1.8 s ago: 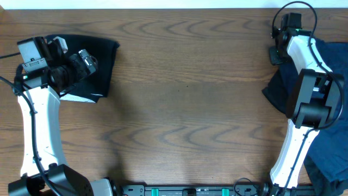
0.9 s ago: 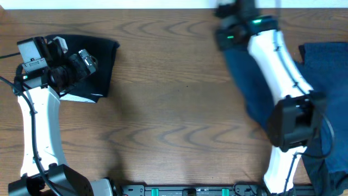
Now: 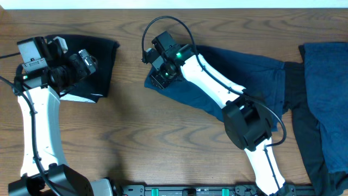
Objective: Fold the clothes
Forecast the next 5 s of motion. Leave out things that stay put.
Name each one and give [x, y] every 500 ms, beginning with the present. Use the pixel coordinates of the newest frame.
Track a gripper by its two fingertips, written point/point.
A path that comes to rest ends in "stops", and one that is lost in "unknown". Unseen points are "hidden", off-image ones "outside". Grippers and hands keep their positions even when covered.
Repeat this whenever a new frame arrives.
navy blue shorts: [222, 83] [222, 83] [222, 83] [222, 83] [222, 83] [221, 84] [215, 89] [210, 93] [207, 96] stops
robot's right gripper: [153, 84]/[160, 77] [179, 70]/[180, 69] [163, 75]/[163, 75] [152, 96]/[152, 96] [153, 86]/[153, 86] [170, 81]/[170, 81] [175, 94]/[175, 94] [162, 107]/[162, 107] [169, 79]/[172, 77] [212, 71]/[221, 65] [245, 64]/[255, 59]

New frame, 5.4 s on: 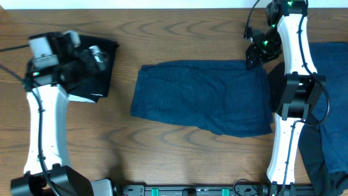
robot's left gripper: [85, 67]/[107, 57] [129, 62]/[145, 62] [133, 71]/[150, 71] [137, 74]/[153, 76] [141, 74]/[148, 76] [142, 79]/[150, 81] [145, 80]/[154, 82] [141, 77]/[154, 80] [139, 71]/[155, 75] [146, 74]/[147, 74] [143, 70]/[144, 71]
robot's right gripper: [248, 68]/[258, 65] [245, 69]/[255, 65] [244, 68]/[254, 65] [242, 68]/[253, 64] [242, 67]/[253, 64] [242, 67]/[253, 64] [242, 67]/[253, 64] [240, 66]/[251, 63] [240, 67]/[251, 63] [240, 66]/[251, 63] [240, 69]/[248, 63]

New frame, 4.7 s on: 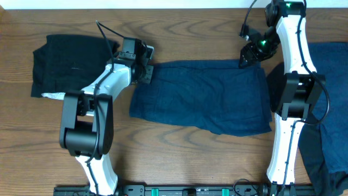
robot's left gripper: [145, 73]/[146, 73] [142, 72]/[143, 72] [143, 73]/[144, 73] [143, 73]/[145, 74] [143, 73]/[145, 74] [143, 72]/[146, 73] [143, 72]/[146, 73] [143, 72]/[146, 73] [143, 72]/[146, 73] [141, 71]/[148, 73] [136, 64]/[154, 68]
robot's right gripper: [240, 67]/[251, 63] [239, 70]/[246, 64] [234, 84]/[239, 76] [233, 77]/[237, 68] [232, 75]/[237, 64] [235, 84]/[238, 76] [233, 79]/[237, 69] [234, 83]/[237, 77] [233, 81]/[235, 77] [231, 86]/[231, 86] [220, 92]/[220, 92]

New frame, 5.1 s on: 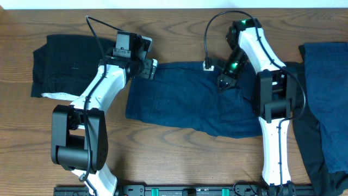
robot's left gripper: [136, 63]/[154, 67] [138, 65]/[155, 70] [138, 64]/[156, 70] [129, 67]/[148, 72] [135, 76]/[150, 80] [135, 74]/[149, 78] [128, 72]/[143, 77] [132, 75]/[143, 78] [134, 78]/[144, 81] [135, 74]/[145, 77] [131, 73]/[142, 76]

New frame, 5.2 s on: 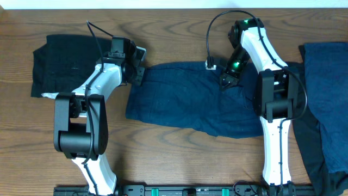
robot's left gripper: [132, 74]/[142, 77] [139, 78]/[140, 79] [149, 86]/[150, 86] [153, 88]/[157, 90] [156, 92]/[163, 95] [158, 92]/[169, 97] [153, 89]/[167, 95] [148, 74]/[164, 83] [140, 59]/[159, 73] [133, 53]/[152, 66] [143, 67]/[159, 78]

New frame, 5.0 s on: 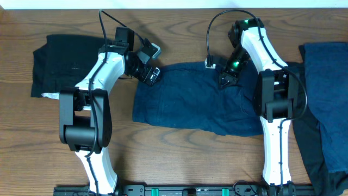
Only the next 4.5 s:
navy blue shorts: [204, 97] [204, 97] [204, 97] [204, 97] [204, 96] [202, 97] [203, 83] [203, 73] [200, 73] [199, 75]
robot's left gripper: [143, 68]/[159, 79] [146, 77]/[156, 83] [148, 78]/[154, 82] [150, 74]/[150, 74] [146, 77]/[147, 77] [144, 91]/[144, 91] [145, 77]/[146, 77] [145, 62]/[146, 62] [134, 56]/[135, 56] [129, 93]/[130, 93]
robot's right gripper: [220, 89]/[220, 89] [220, 89]/[220, 88] [220, 88]/[220, 88] [219, 88]/[219, 88] [229, 77]/[229, 77] [232, 87]/[232, 87] [229, 72]/[229, 72] [229, 59]/[229, 59] [241, 56]/[241, 56] [243, 95]/[243, 95]

